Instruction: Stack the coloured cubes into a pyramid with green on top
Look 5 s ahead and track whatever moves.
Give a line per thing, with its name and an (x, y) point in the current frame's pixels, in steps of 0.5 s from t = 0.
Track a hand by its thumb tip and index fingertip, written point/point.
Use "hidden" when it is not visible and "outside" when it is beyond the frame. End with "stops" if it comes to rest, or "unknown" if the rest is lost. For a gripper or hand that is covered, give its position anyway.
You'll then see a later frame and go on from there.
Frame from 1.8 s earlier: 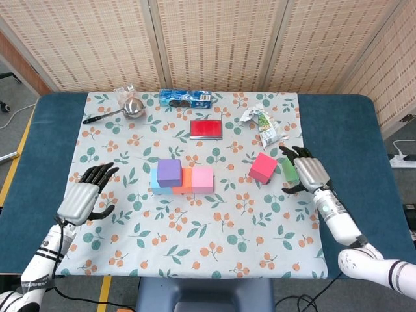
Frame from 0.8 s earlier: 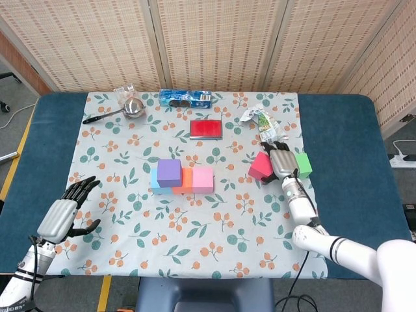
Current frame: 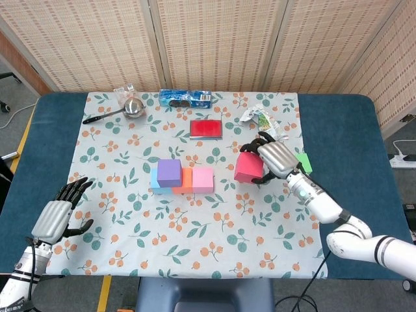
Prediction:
red cube: (249, 168) (217, 172) (202, 174) (197, 172) (194, 172) stops
left robot hand: (92, 220)/(92, 182) (91, 221)/(90, 183) (91, 221)/(88, 183) (91, 222)/(87, 184) stops
right robot hand: (253, 181)/(241, 150) (224, 184)/(204, 157) (209, 185)/(188, 159) (204, 182)/(182, 155) (200, 182)/(177, 152) (199, 183)/(175, 150) stops

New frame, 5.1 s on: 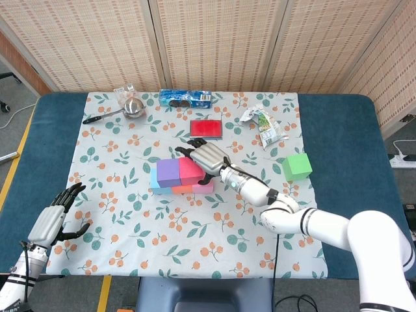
left robot hand: (89, 224)/(85, 187) (89, 224)/(86, 187) (88, 225)/(84, 187) (88, 226)/(84, 187) (88, 226)/(84, 188) (88, 226)/(84, 188) (89, 226)/(85, 188) (89, 226)/(86, 188) (90, 226)/(87, 188) (96, 221)/(95, 184) (110, 210)/(115, 174)
right robot hand: (199, 183)/(176, 149) (203, 181)/(180, 147) (200, 182)/(177, 147) (199, 182)/(177, 146) (198, 183)/(177, 147) (198, 183)/(177, 147) (199, 184)/(178, 148) (200, 185)/(179, 149) (200, 186)/(179, 150) (204, 183)/(185, 146) (215, 173)/(199, 133)

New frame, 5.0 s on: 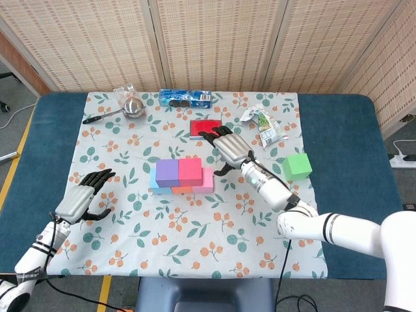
left robot hand: (110, 210)/(115, 174) (121, 207)/(132, 173) (131, 207)/(144, 175) (138, 205)/(153, 174) (142, 205)/(156, 174) (143, 205)/(156, 174) (139, 205)/(152, 173) (127, 209)/(136, 175) (109, 219)/(111, 182) (100, 224)/(98, 186) (99, 223)/(95, 185)
right robot hand: (215, 173)/(199, 133) (210, 171)/(195, 133) (203, 172)/(188, 134) (203, 172)/(188, 134) (203, 172)/(187, 135) (203, 173)/(186, 136) (207, 172)/(190, 135) (232, 172)/(217, 134) (280, 176)/(268, 138) (303, 179)/(291, 143) (300, 177)/(292, 154)

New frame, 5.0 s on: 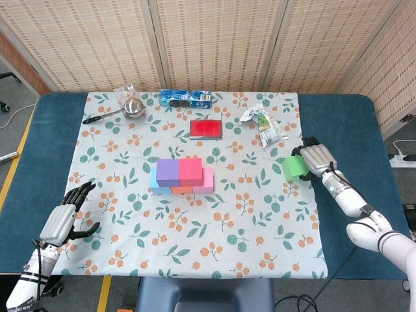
green cube: (296, 168) (267, 175) (246, 182) (243, 185) (243, 186) (242, 184) (244, 170) (223, 162) (196, 164) (185, 165) (178, 163)
left robot hand: (99, 223)/(95, 185) (95, 225)/(89, 186) (90, 226)/(84, 188) (89, 226)/(82, 188) (88, 226)/(80, 189) (87, 227)/(79, 189) (89, 227)/(83, 189) (91, 226)/(86, 188) (92, 225)/(87, 188) (91, 225)/(84, 188) (88, 226)/(81, 189)
right robot hand: (300, 177)/(292, 154) (272, 184)/(262, 160) (252, 190)/(239, 165) (253, 193)/(231, 164) (254, 193)/(230, 168) (252, 191)/(232, 171) (254, 180)/(235, 155) (232, 173)/(215, 145) (206, 175)/(189, 146) (193, 177)/(177, 147) (185, 175)/(170, 146)

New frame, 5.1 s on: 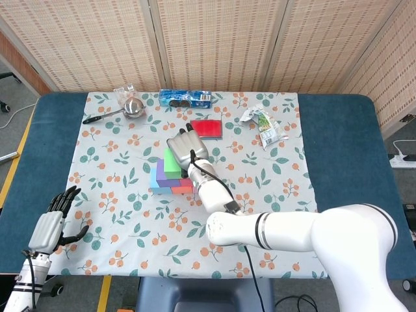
left robot hand: (88, 226)/(80, 189) (88, 226)/(80, 189) (88, 226)/(80, 189) (87, 226)/(80, 189) (87, 227)/(79, 190) (88, 226)/(80, 189) (90, 224)/(85, 187) (108, 215)/(110, 178) (125, 207)/(131, 172) (134, 205)/(143, 172) (141, 206)/(153, 175)
right robot hand: (183, 175)/(169, 146) (184, 175)/(170, 146) (185, 175)/(170, 146) (186, 175)/(170, 146) (185, 175)/(168, 142) (185, 175)/(165, 134) (188, 174)/(167, 131) (216, 169)/(201, 123) (218, 172)/(207, 131) (209, 173)/(199, 133) (207, 172)/(198, 133)

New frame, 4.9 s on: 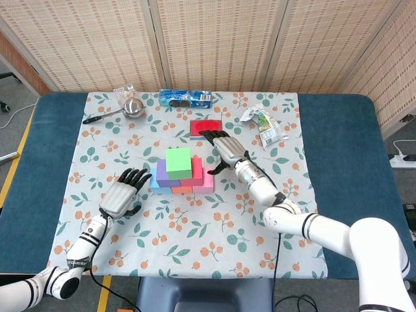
left robot hand: (140, 206)/(151, 175) (144, 206)/(156, 175) (145, 205)/(156, 174) (145, 204)/(156, 173) (146, 204)/(157, 173) (147, 204)/(157, 173) (146, 205)/(156, 174) (144, 207)/(156, 176) (144, 206)/(156, 176) (131, 211)/(140, 179) (135, 213)/(146, 182)
right robot hand: (208, 172)/(199, 133) (205, 172)/(196, 133) (204, 171)/(195, 132) (204, 169)/(195, 130) (204, 170)/(194, 131) (203, 170)/(193, 132) (203, 171)/(193, 133) (204, 174)/(194, 136) (205, 174)/(195, 136) (221, 175)/(211, 138) (216, 178)/(205, 142)

